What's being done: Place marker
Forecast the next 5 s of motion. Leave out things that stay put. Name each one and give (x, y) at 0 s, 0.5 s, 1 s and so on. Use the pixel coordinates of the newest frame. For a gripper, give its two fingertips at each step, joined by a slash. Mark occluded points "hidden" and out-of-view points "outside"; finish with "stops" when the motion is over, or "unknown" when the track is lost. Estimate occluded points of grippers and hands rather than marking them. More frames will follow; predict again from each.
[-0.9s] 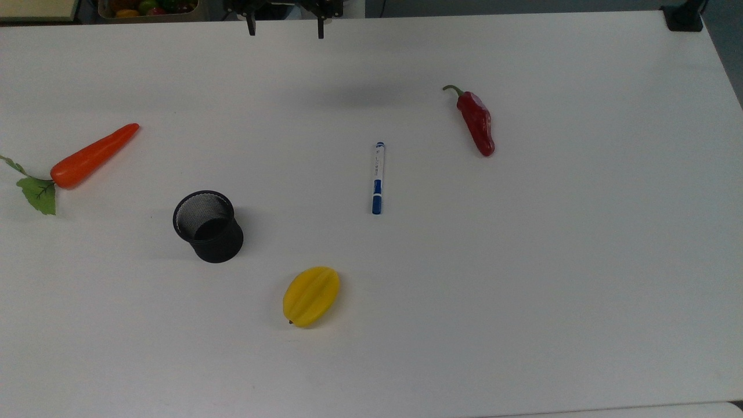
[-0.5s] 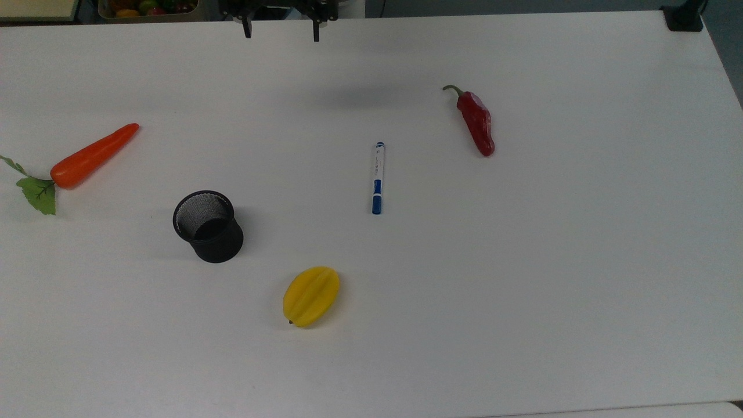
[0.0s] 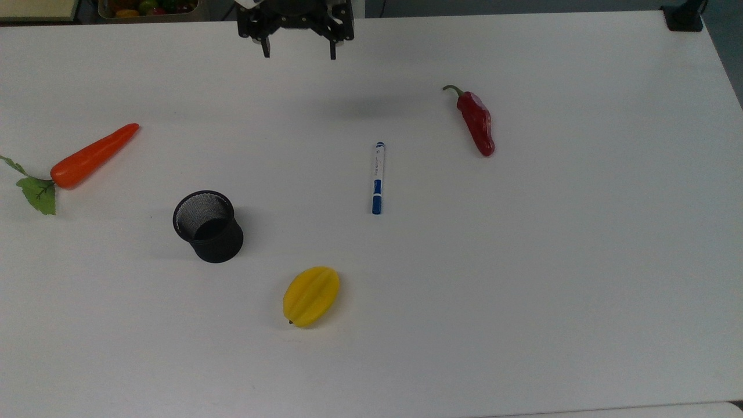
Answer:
blue and white marker: (378, 178) (378, 178) (378, 178) (378, 178) (376, 178) (376, 178) (373, 176) (322, 171) (234, 177) (180, 210) (182, 228)
gripper: (269, 53)/(328, 54) (318, 119)/(373, 123) (331, 163)/(383, 168) (345, 191)/(391, 195) (354, 201)/(383, 204) (368, 203)/(379, 204) (366, 198)/(376, 199) (307, 185)/(318, 187) (216, 192)/(228, 195) (157, 224)/(168, 228) (158, 240)/(171, 245)

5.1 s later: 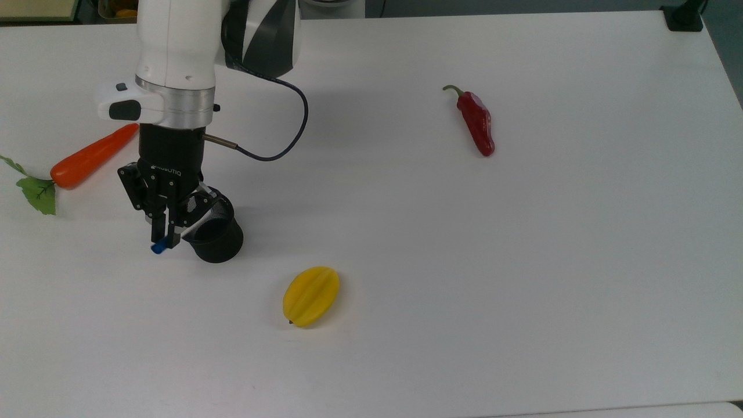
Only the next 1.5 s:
blue and white marker: (183, 230) (200, 230) stops
gripper: (159, 240)/(172, 245) (147, 230)/(193, 246) (166, 221)/(224, 238) (227, 169)/(289, 183)

